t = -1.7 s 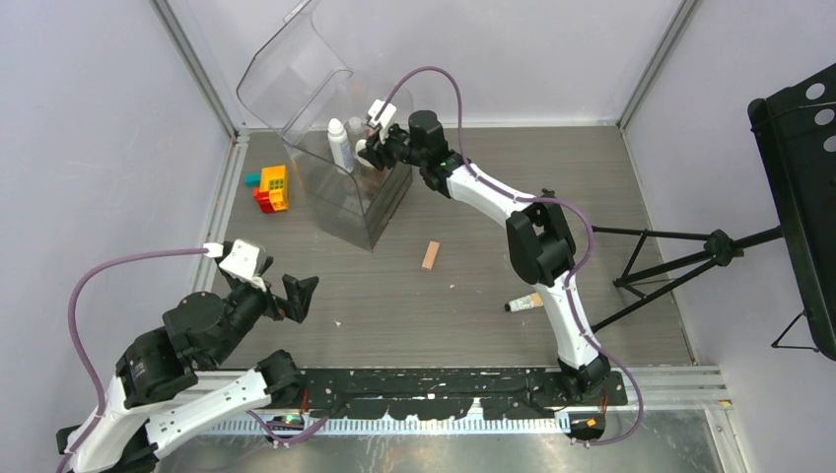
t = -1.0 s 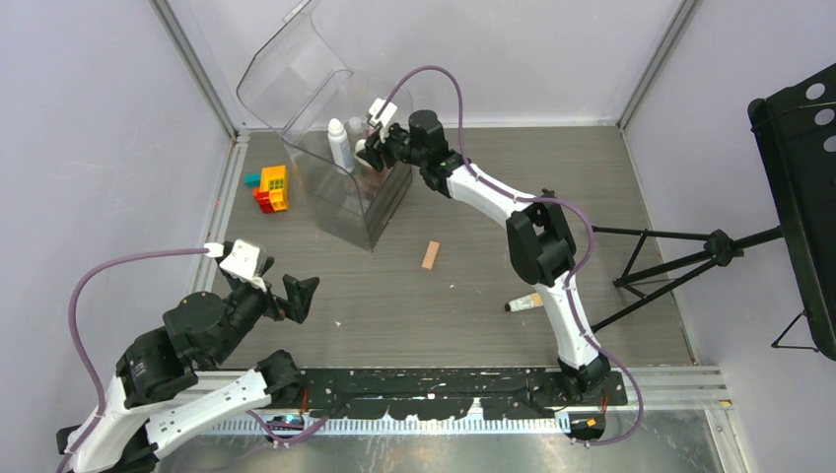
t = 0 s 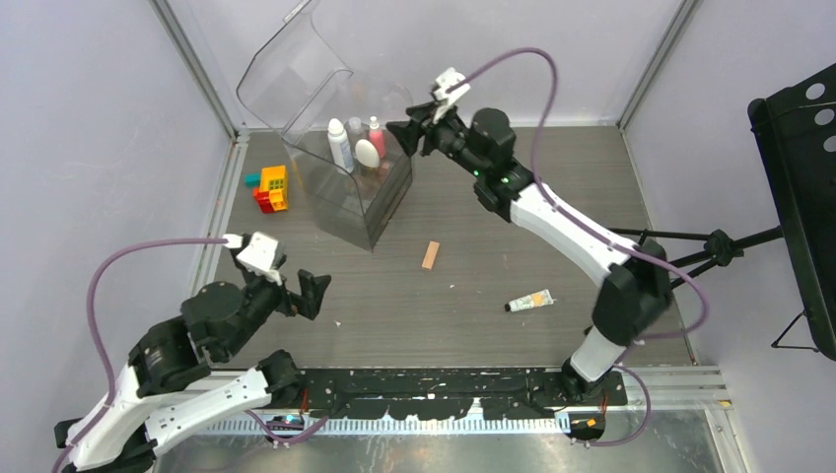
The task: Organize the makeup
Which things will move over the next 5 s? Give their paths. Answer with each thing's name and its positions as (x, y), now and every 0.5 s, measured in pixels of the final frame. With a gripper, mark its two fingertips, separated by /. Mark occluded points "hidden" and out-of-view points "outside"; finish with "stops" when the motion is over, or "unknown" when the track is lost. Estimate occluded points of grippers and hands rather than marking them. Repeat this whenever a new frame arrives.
white and yellow cream tube: (529, 302) (529, 302) (529, 302) (529, 302) (529, 302) (529, 302) (530, 303) (529, 303) (508, 291) (486, 267) (478, 258)
robot's left gripper: (289, 255)/(332, 274) (334, 249)/(375, 269) (409, 252)/(442, 278) (483, 280)/(502, 313) (517, 296)/(525, 328) (516, 292)/(522, 320) (518, 298)/(521, 313) (517, 300)/(519, 310) (491, 295)/(494, 304) (469, 271)/(475, 281) (464, 260)/(471, 269)
robot's right gripper: (389, 124)/(407, 109) (463, 199)/(493, 199) (524, 261)/(559, 273) (576, 227)/(610, 249) (596, 231)/(631, 254) (598, 234)/(633, 256) (597, 236)/(633, 257) (593, 240)/(629, 260) (586, 239)/(620, 260) (544, 236)/(566, 251) (505, 228)/(518, 239)

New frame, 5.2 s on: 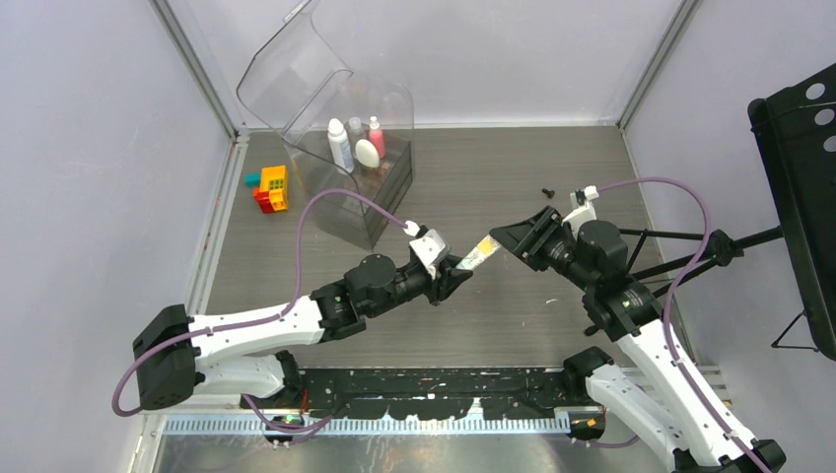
white and yellow cream tube: (475, 256) (477, 257) (477, 242) (457, 205) (414, 163) (391, 143) stops
robot's left gripper: (465, 261)/(472, 270) (463, 259)/(473, 273) (423, 242)/(456, 272) (331, 189)/(381, 210) (281, 224)/(330, 239) (278, 240)/(326, 254) (280, 244)/(327, 259) (279, 243)/(326, 257) (282, 242)/(329, 257) stops
robot's right gripper: (493, 231)/(503, 239) (495, 235)/(495, 235) (504, 220)/(504, 220) (470, 188)/(470, 188) (414, 142)/(414, 142) (386, 126)/(386, 126) (382, 131)/(382, 131) (381, 130)/(384, 127) (378, 128)/(387, 118) (377, 122)/(389, 109) (402, 114)/(418, 102)

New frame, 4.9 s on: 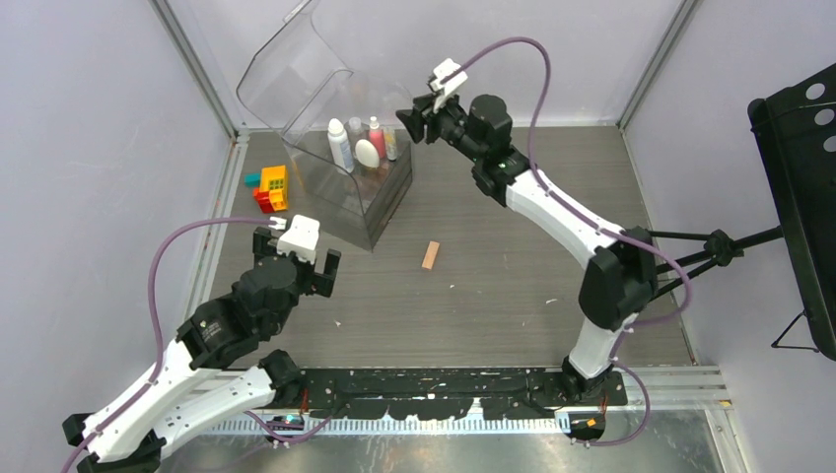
clear organizer lid: (293, 67) (293, 67) (293, 67) (293, 67) (293, 67) (293, 67) (293, 67) (293, 67) (293, 67) (299, 63) (309, 60)
robot's left gripper: (287, 242)/(333, 257) (300, 241)/(345, 256) (306, 189)/(354, 207) (282, 102)/(342, 122) (292, 36)/(361, 57) (211, 13)/(271, 5) (190, 23)/outside (225, 55)/(245, 35) (230, 57)/(251, 40) (253, 69)/(273, 54) (259, 72)/(281, 59)
robot's right gripper: (398, 112)/(413, 99) (450, 166)/(470, 163) (470, 231)/(490, 233) (437, 203)/(453, 207) (389, 125)/(400, 132) (381, 122)/(391, 129) (377, 127)/(387, 133) (357, 106)/(365, 113) (331, 69)/(334, 79) (322, 51)/(323, 62) (323, 71)/(325, 81)

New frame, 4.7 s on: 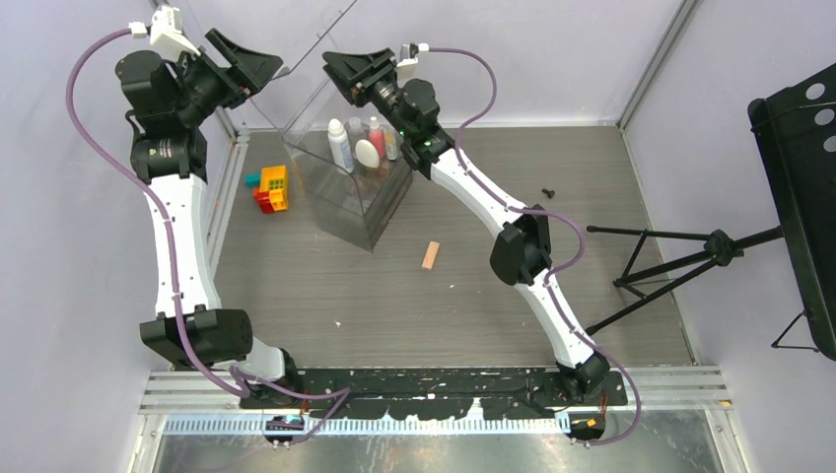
clear organizer lid: (306, 60) (312, 60) (327, 65) (341, 72) (347, 77) (357, 86) (365, 106) (368, 121) (365, 130) (359, 138) (355, 141)
robot's left gripper: (258, 71)/(279, 57) (260, 72)/(281, 60) (268, 72)/(290, 61) (269, 70)/(292, 61) (270, 82)/(294, 74) (271, 92)/(296, 85) (276, 113)/(300, 108) (276, 117)/(302, 114) stops
robot's right gripper: (322, 56)/(323, 66) (325, 71)/(327, 81) (330, 51)/(331, 60) (341, 87)/(343, 95) (368, 92)/(371, 99) (378, 112)/(382, 119) (387, 141)/(392, 147) (394, 152)/(398, 159) (397, 165)/(400, 172) (396, 177)/(399, 184) (395, 170)/(398, 178)

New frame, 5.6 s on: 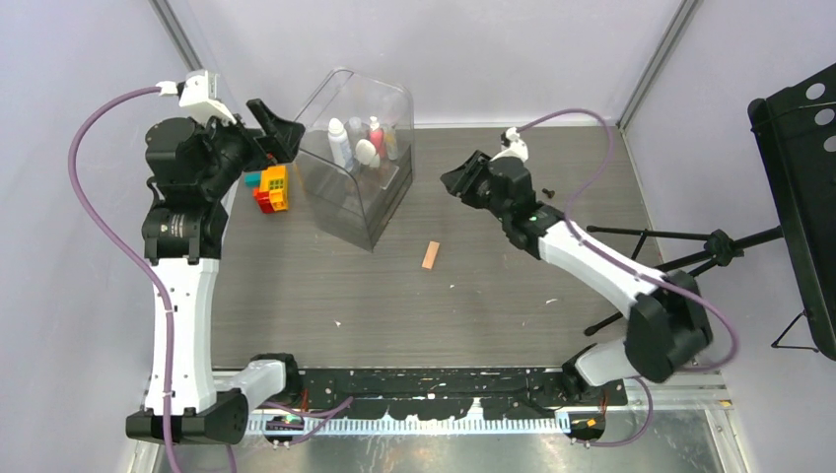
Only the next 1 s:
robot's left gripper: (261, 130)/(301, 123) (247, 227)/(288, 211) (262, 254)/(300, 239)
robot's right gripper: (445, 177)/(458, 183) (513, 240)/(548, 248) (532, 252)/(569, 261)

